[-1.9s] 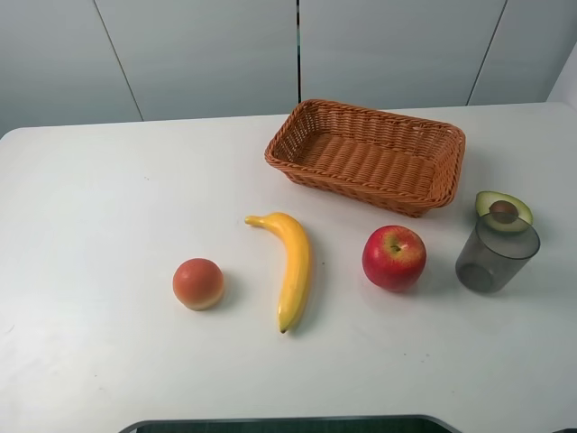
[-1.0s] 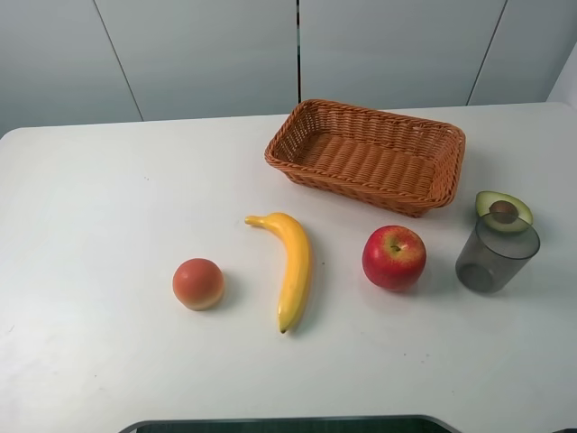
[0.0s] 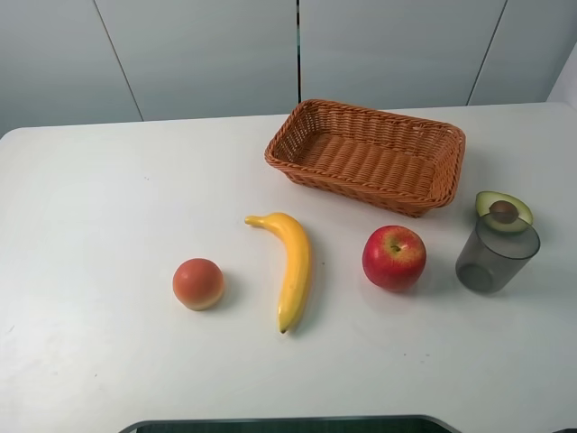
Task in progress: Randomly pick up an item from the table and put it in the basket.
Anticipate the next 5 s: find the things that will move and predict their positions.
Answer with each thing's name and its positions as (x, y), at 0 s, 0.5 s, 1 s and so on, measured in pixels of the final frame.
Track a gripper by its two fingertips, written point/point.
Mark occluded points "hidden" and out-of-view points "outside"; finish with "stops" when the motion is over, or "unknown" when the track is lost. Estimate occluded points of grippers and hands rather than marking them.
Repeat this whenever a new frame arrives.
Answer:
black robot gripper: outside outside (412, 124)/(469, 86) (355, 189)/(422, 145) (278, 236)/(354, 199) (257, 237)/(330, 212) (255, 247)/(325, 230) (264, 260)/(327, 244) (281, 254)/(309, 248) (282, 254)/(310, 248) (289, 253)/(317, 242)

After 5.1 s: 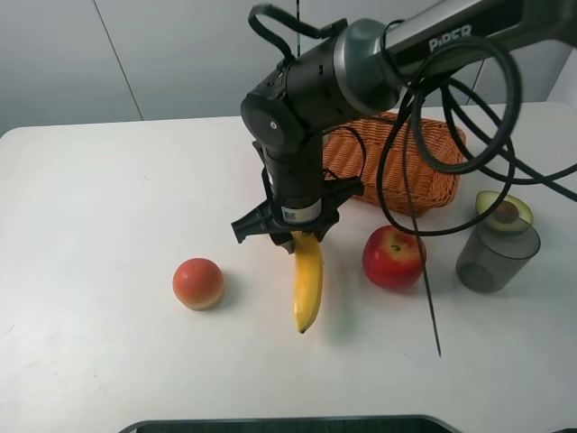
yellow banana: (302, 256) (328, 209) (379, 153) (383, 131) (372, 136) (371, 154) stops
black robot gripper: (290, 253)/(319, 241) (311, 203)/(335, 189) (359, 154)/(376, 138) (360, 145)/(373, 126) (354, 150)/(366, 130) (348, 159)/(369, 122) (353, 137)/(403, 97) (385, 147)/(461, 124) (446, 171)/(527, 167) (503, 185)/(575, 187) outside

